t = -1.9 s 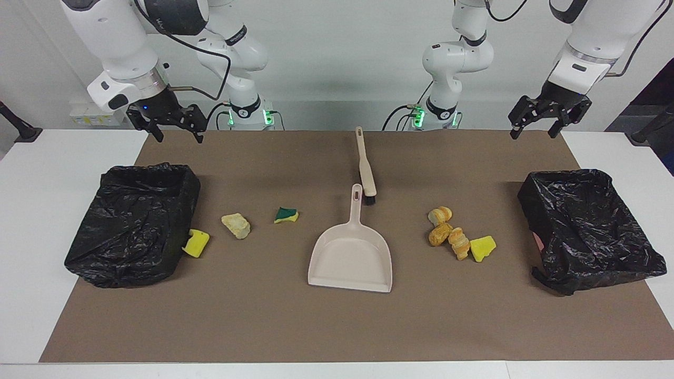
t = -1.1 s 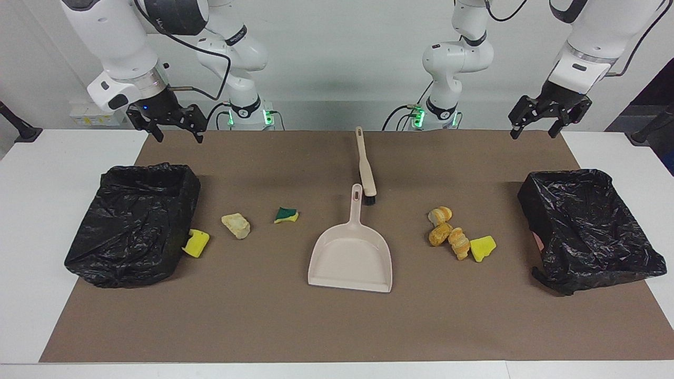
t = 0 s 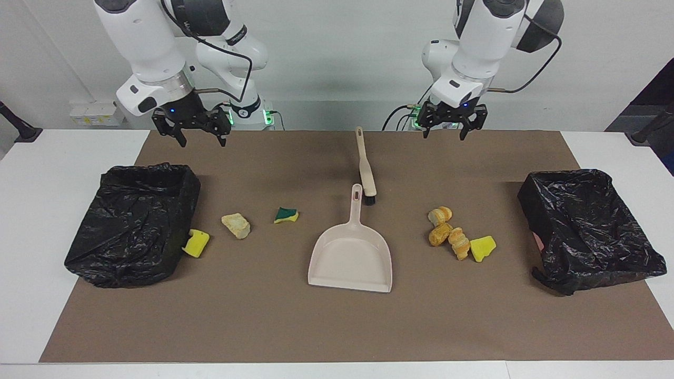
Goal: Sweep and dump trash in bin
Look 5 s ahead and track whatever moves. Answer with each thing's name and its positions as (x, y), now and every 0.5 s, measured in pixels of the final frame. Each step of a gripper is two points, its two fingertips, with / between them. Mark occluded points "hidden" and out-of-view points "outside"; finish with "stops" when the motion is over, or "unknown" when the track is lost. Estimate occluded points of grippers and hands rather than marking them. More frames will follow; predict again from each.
beige dustpan: (351, 253) (351, 253) (351, 253) (351, 253) (349, 253) (339, 254) (341, 243) (339, 237) (343, 220) stops
beige hand brush: (365, 168) (365, 168) (365, 168) (365, 168) (367, 169) (378, 170) (414, 177) (452, 183) (505, 217) (503, 228) (482, 223)
robot's left gripper: (429, 136)/(463, 137) (379, 137)/(409, 140) (353, 144)/(379, 147) (352, 150)/(377, 151) (359, 151)/(367, 152) (372, 150)/(379, 150) (411, 152)/(419, 152) (489, 168)/(497, 168) (496, 199)/(504, 199) (483, 205)/(491, 204) (442, 195)/(449, 195)
robot's right gripper: (184, 144)/(221, 144) (242, 176)/(276, 176) (301, 198)/(332, 200) (339, 208)/(368, 211) (342, 208)/(361, 211) (338, 213)/(348, 213) (314, 201)/(323, 197) (299, 204)/(304, 196) (304, 208)/(307, 199) (308, 215)/(310, 206) (308, 216)/(309, 207)

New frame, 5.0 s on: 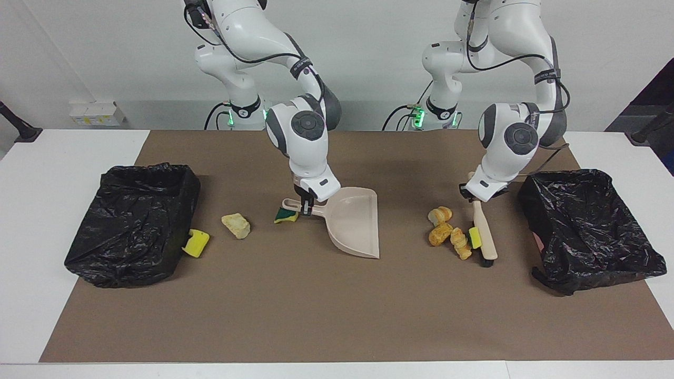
beige dustpan: (348, 220) (350, 219) (355, 218) (352, 214) (349, 211) (349, 210) (350, 211) (350, 211) (333, 209) (309, 204) (248, 199)
beige hand brush: (481, 223) (432, 214) (401, 206) (418, 191) (421, 180) (413, 178) (392, 184) (380, 186) (391, 176) (388, 170) (379, 172)
small striped bread roll: (440, 215) (414, 202) (409, 198) (409, 198) (408, 198) (404, 199) (377, 203) (361, 205) (348, 204) (326, 199) (267, 194)
brown oval bread roll: (439, 234) (402, 219) (390, 205) (389, 201) (388, 201) (388, 201) (363, 202) (348, 203) (332, 199) (308, 193) (248, 188)
croissant: (460, 243) (409, 230) (373, 232) (361, 228) (357, 224) (357, 224) (358, 225) (358, 225) (342, 225) (318, 221) (254, 216)
yellow sponge piece: (475, 238) (424, 228) (383, 220) (364, 211) (359, 206) (359, 206) (345, 210) (337, 213) (320, 211) (295, 207) (232, 201)
robot's left gripper: (440, 195)/(448, 195) (396, 185)/(404, 185) (385, 181)/(392, 181) (412, 163)/(419, 161) (415, 153)/(421, 151) (390, 160)/(397, 159) (372, 165)/(379, 165) (378, 164)/(385, 164) (398, 153)/(406, 152) (373, 149)/(380, 149) (365, 154)/(372, 153)
robot's right gripper: (308, 216)/(309, 207) (312, 219)/(313, 211) (314, 219)/(315, 211) (311, 214)/(311, 205) (307, 209)/(307, 200) (310, 211)/(310, 202) (310, 211)/(310, 202) (310, 211)/(310, 202) (297, 210)/(298, 202) (254, 201)/(256, 191) (196, 194)/(200, 183)

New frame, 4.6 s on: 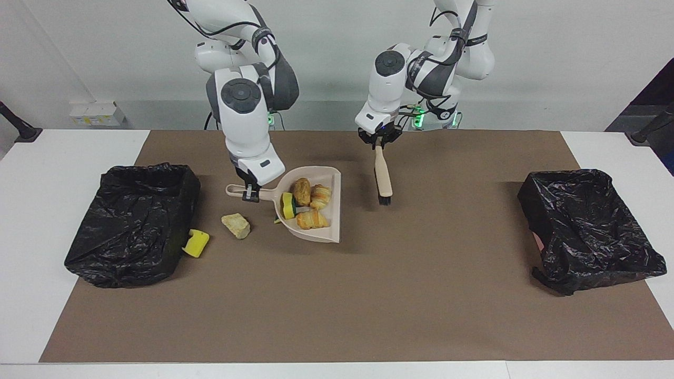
beige dustpan: (302, 202) (225, 197) (148, 192) (120, 197) (85, 204) (80, 206) (70, 203) (137, 195) (182, 204) (255, 223) (283, 228)
small striped bread roll: (320, 197) (245, 193) (169, 189) (164, 198) (163, 214) (163, 214) (163, 214) (163, 214) hidden (163, 214) (163, 214)
brown oval bread roll: (301, 192) (226, 187) (151, 181) (148, 191) (151, 205) (151, 203) (151, 204) hidden hidden (151, 204) (151, 204)
croissant: (312, 219) (231, 215) (150, 211) (148, 220) (152, 235) stops
yellow sponge piece: (289, 205) (209, 199) (129, 193) (126, 201) (130, 214) (127, 219) (124, 226) (114, 226) stops
robot's left gripper: (367, 151)/(375, 151) (364, 153)/(371, 153) (363, 154)/(370, 154) (362, 158)/(372, 158) (378, 176)/(405, 174) (423, 177)/(453, 178) (468, 166)/(501, 167) (498, 139)/(533, 139) (504, 126)/(540, 126) stops
robot's right gripper: (240, 199)/(242, 189) (174, 192)/(178, 181) (73, 183)/(79, 173) (33, 186)/(41, 176) (21, 183)/(27, 173) (11, 181)/(17, 170) (15, 167)/(22, 157) (84, 174)/(91, 165) (151, 185)/(159, 177) (221, 190)/(231, 184) (271, 188)/(282, 185)

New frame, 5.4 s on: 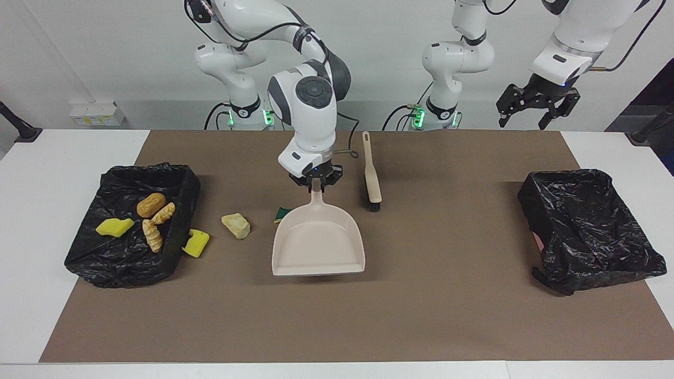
beige dustpan: (318, 238) (353, 267) (353, 272) (353, 273) (353, 274) (353, 274) (353, 274) (353, 274) (353, 274) (353, 274) (361, 282)
beige hand brush: (372, 174) (372, 174) (372, 174) (372, 174) (372, 174) (372, 174) (372, 174) hidden (323, 177) (303, 179) (230, 203)
robot's left gripper: (505, 124)/(542, 126) (504, 125)/(541, 126) (504, 124)/(541, 126) (509, 134)/(547, 136) (499, 178)/(537, 180) (425, 202)/(460, 205) (365, 220)/(398, 223) (347, 219)/(377, 221) (341, 228)/(370, 229) (350, 233)/(368, 233) (368, 239)/(378, 242)
robot's right gripper: (309, 191)/(320, 190) (344, 220)/(354, 219) (345, 228)/(358, 228) (334, 222)/(364, 222) (350, 179)/(379, 178) (360, 156)/(387, 157) (360, 151)/(378, 152) (363, 154)/(370, 155) (341, 154)/(348, 156) (301, 155)/(308, 158) (235, 175)/(243, 178)

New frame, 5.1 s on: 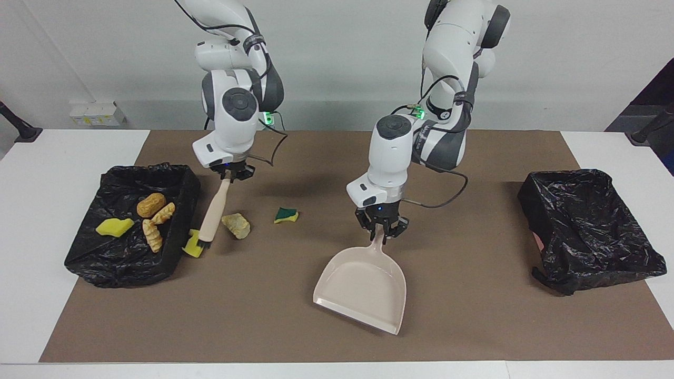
beige dustpan: (362, 283) (369, 256) (368, 237) (366, 225) (366, 223) (366, 221) (366, 217) (366, 217) (366, 215) (366, 210) (369, 207)
beige hand brush: (216, 207) (205, 222) (236, 222) (254, 219) (233, 228) (250, 231) (312, 219) (325, 213) (315, 204) (298, 198) (314, 192)
yellow sponge piece: (196, 243) (196, 243) (220, 241) (257, 241) (261, 247) (271, 246) (329, 237) (344, 230) (360, 225) (359, 220) (363, 216)
pale yellow bread chunk: (236, 224) (236, 224) (254, 223) (277, 223) (273, 224) (280, 223) (328, 214) (342, 210) (355, 203) (357, 199) (362, 195)
green and yellow sponge piece: (285, 215) (285, 215) (290, 213) (298, 211) (298, 211) (300, 210) (312, 205) (310, 203) (311, 204) (312, 205) (329, 205)
robot's left gripper: (375, 239)/(385, 242) (398, 222)/(405, 230) (398, 206)/(403, 213) (397, 202)/(402, 209) (398, 200)/(402, 207) (398, 199)/(402, 206) (398, 196)/(402, 204) (397, 196)/(401, 203) (400, 195)/(402, 203) (400, 193)/(402, 201) (399, 189)/(403, 197)
robot's right gripper: (224, 178)/(232, 181) (210, 193)/(218, 195) (246, 191)/(254, 191) (242, 183)/(251, 182) (226, 203)/(234, 202) (260, 203)/(268, 202) (309, 193)/(316, 192) (320, 181)/(327, 178) (283, 171)/(290, 170) (296, 169)/(303, 168) (333, 163)/(340, 162)

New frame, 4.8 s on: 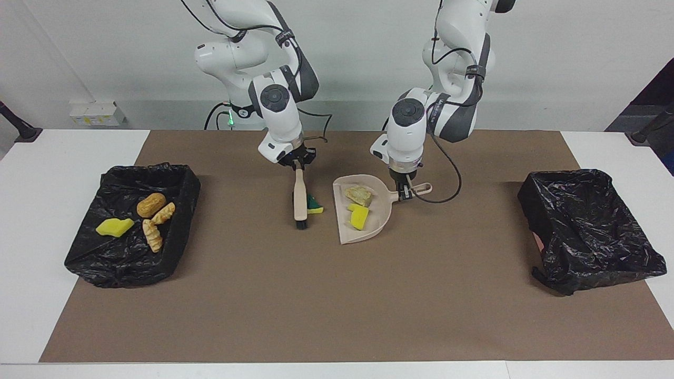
beige dustpan: (366, 206) (372, 208) (375, 217) (458, 235) (535, 226) (600, 213) (629, 205) (638, 206) (649, 204) (650, 199) (638, 195)
beige hand brush: (300, 194) (334, 191) (315, 196) (347, 168) (352, 163) stops
yellow sponge piece: (358, 216) (369, 217) (383, 225) (468, 236) (541, 226) (608, 212) (642, 205) (643, 213) (635, 217) (618, 222) (611, 227)
pale yellow bread chunk: (359, 196) (366, 195) (370, 204) (440, 220) (510, 215) (574, 201) (605, 191) (603, 198) (587, 209) (588, 220) (590, 224)
green and yellow sponge piece: (313, 205) (352, 204) (360, 216) (435, 240) (511, 236) (574, 222) (600, 210) (593, 215) (579, 224) stops
robot's left gripper: (400, 191)/(402, 199) (400, 189)/(405, 196) (407, 190)/(415, 195) (462, 193)/(473, 196) (526, 183)/(537, 184) (611, 160)/(624, 162) (646, 157)/(661, 160) outside outside outside (653, 141)/(667, 146)
robot's right gripper: (320, 166)/(327, 165) (331, 166)/(338, 165) (309, 168)/(317, 168) (343, 144)/(350, 143) (345, 142)/(355, 142) (318, 138)/(346, 138) (259, 158)/(291, 156) (195, 165)/(231, 160) (154, 159)/(192, 154) (153, 136)/(191, 137) (160, 136)/(197, 138)

